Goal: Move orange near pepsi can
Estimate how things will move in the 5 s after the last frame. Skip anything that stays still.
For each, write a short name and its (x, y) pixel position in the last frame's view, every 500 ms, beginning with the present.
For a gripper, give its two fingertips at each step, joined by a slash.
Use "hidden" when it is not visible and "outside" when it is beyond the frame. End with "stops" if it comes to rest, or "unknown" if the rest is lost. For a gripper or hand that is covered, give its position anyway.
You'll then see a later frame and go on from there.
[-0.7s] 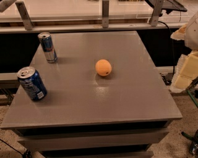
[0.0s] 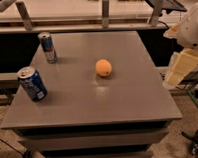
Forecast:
orange: (103, 68) (103, 68) (103, 68) (103, 68) (103, 68) (103, 68) (103, 68) (103, 70) (101, 69) (93, 68) (71, 70)
robot gripper: (164, 35)/(166, 86) (135, 23)/(138, 65) (122, 11)/(124, 52) (117, 23)/(122, 60) (107, 36)/(116, 71) (100, 47)/(110, 81) (99, 50)/(108, 82) (97, 61)/(103, 81) (95, 63)/(99, 79) (85, 62)/(91, 78) (62, 65)/(71, 80)

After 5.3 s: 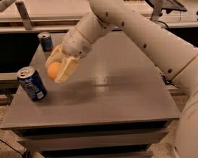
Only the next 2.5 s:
orange: (56, 71) (54, 73) (51, 76) (51, 78) (52, 81) (54, 83)
robot gripper: (46, 66)/(57, 81) (44, 68)/(55, 84) (42, 71)/(52, 86) (41, 73)/(51, 88) (40, 67)/(57, 91) (38, 60)/(62, 94)

